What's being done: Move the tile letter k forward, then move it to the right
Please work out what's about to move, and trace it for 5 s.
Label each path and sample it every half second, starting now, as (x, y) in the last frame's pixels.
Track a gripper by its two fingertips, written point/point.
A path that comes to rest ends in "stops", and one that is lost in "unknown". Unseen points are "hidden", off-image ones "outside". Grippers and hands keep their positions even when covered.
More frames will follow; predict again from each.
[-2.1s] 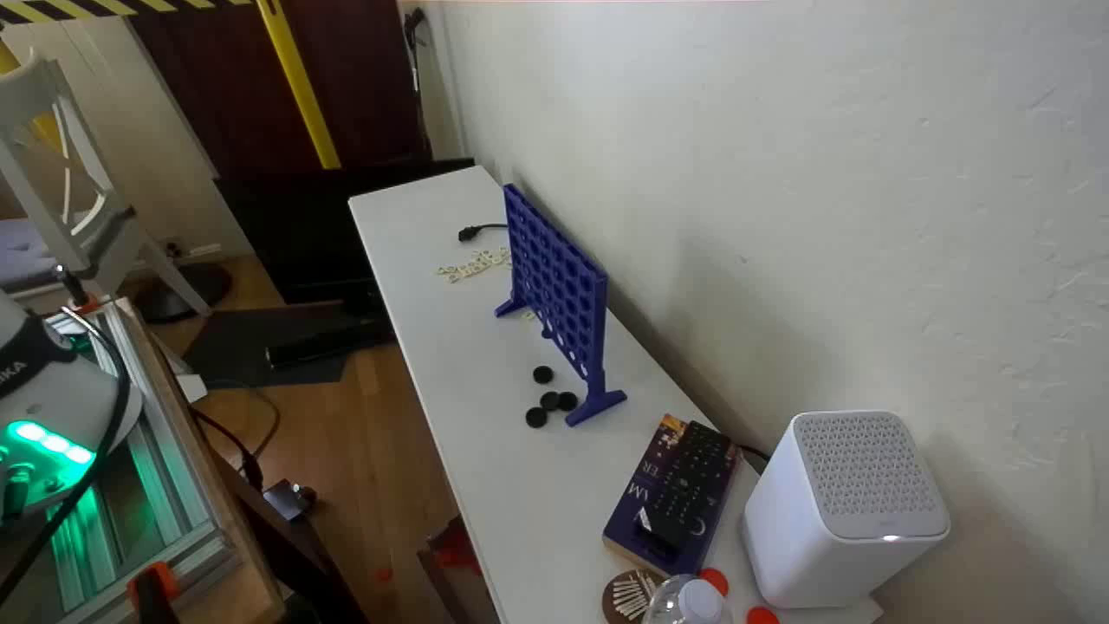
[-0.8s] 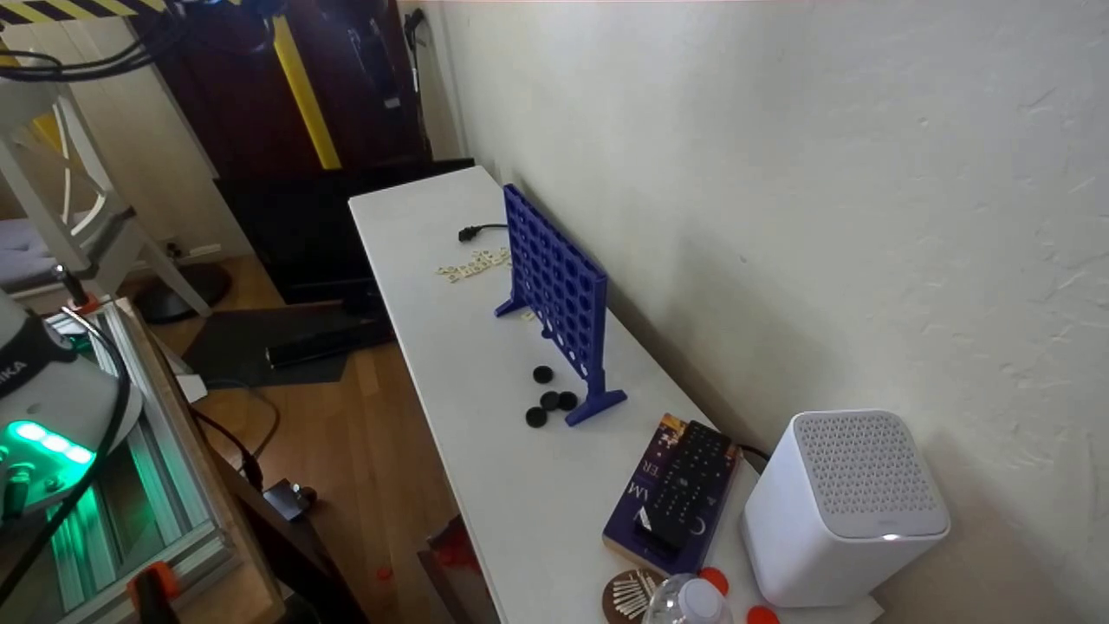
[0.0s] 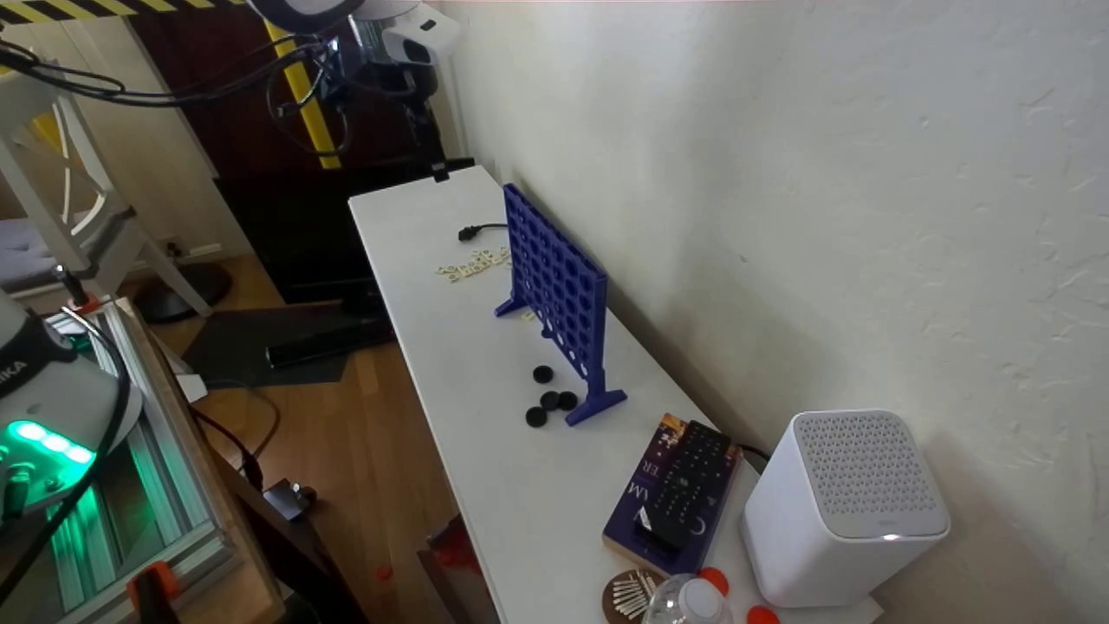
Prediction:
cream letter K tile: (496, 262) (496, 262) (496, 262) (496, 262) (496, 262) (496, 262) (496, 262) (496, 262) (495, 269) (491, 281) (476, 289)
gripper: (443, 179)/(432, 148) (467, 210)/(458, 186) (488, 240)/(485, 231) (489, 245)/(489, 245) (487, 255)/(487, 255) (491, 253)/(491, 253) (496, 252)/(496, 252) (499, 258)/(499, 258) (496, 264)/(496, 264) (492, 277)/(492, 277) (477, 284)/(477, 284)

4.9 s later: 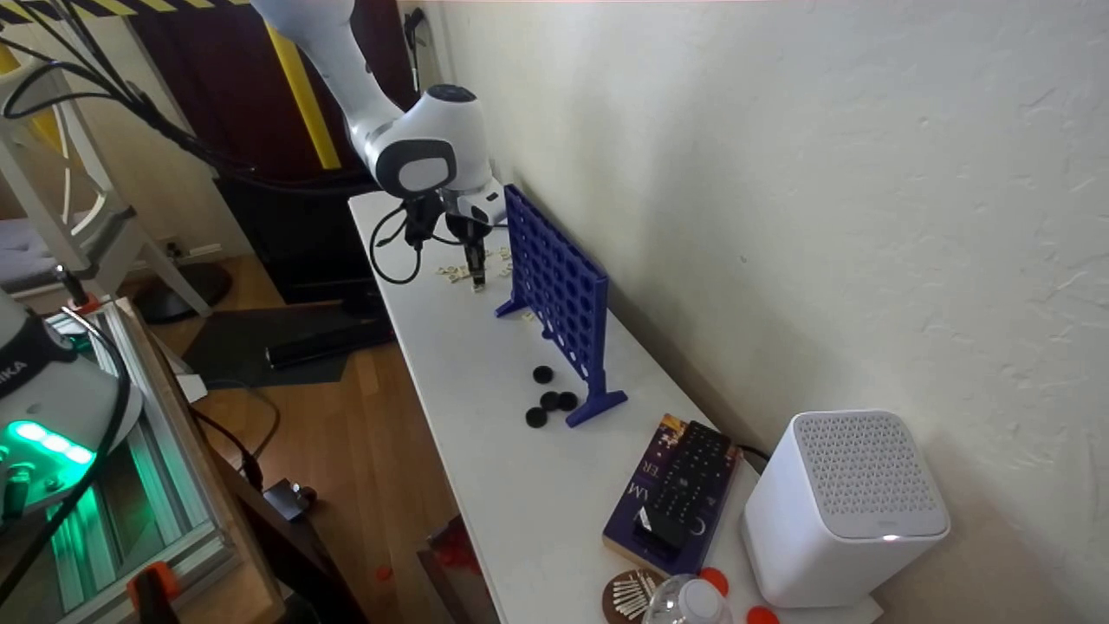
cream letter K tile: (478, 288) (458, 301) (438, 314) (438, 314) (438, 314) (438, 314) (438, 314) (438, 314) hidden hidden hidden
gripper: (480, 283)/(480, 283) (455, 296)/(455, 296) (434, 300)/(429, 289) (442, 306)/(429, 283) (444, 316)/(429, 290) (440, 307)/(415, 287) (446, 315)/(420, 300) (448, 315)/(423, 303) (445, 316)/(428, 307) (444, 315)/(435, 311) (448, 319)/(441, 314)

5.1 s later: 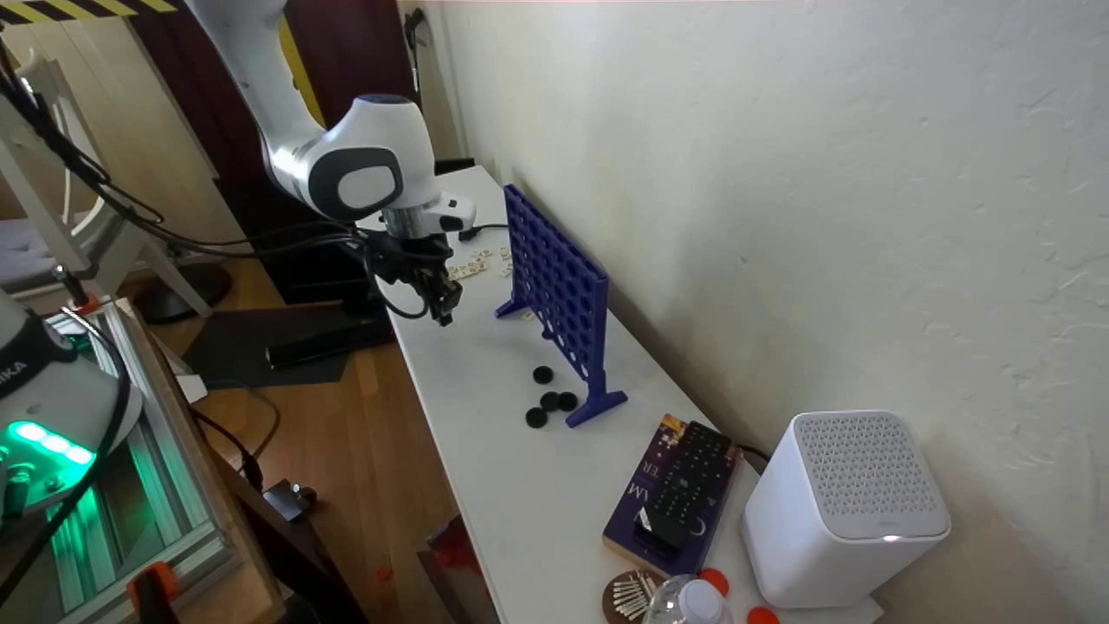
cream letter K tile: hidden hidden (475, 399) (486, 394) (521, 424) (566, 478) (596, 494) (608, 485) hidden hidden (605, 478)
gripper: (446, 322)/(440, 318) (452, 355)/(448, 347) (487, 387)/(487, 375) (489, 400)/(489, 387) (540, 419)/(540, 406) (573, 488)/(575, 472) (598, 494)/(599, 479) (607, 491)/(607, 470) (590, 513)/(592, 459) (521, 506)/(507, 444) (478, 395)/(453, 352)

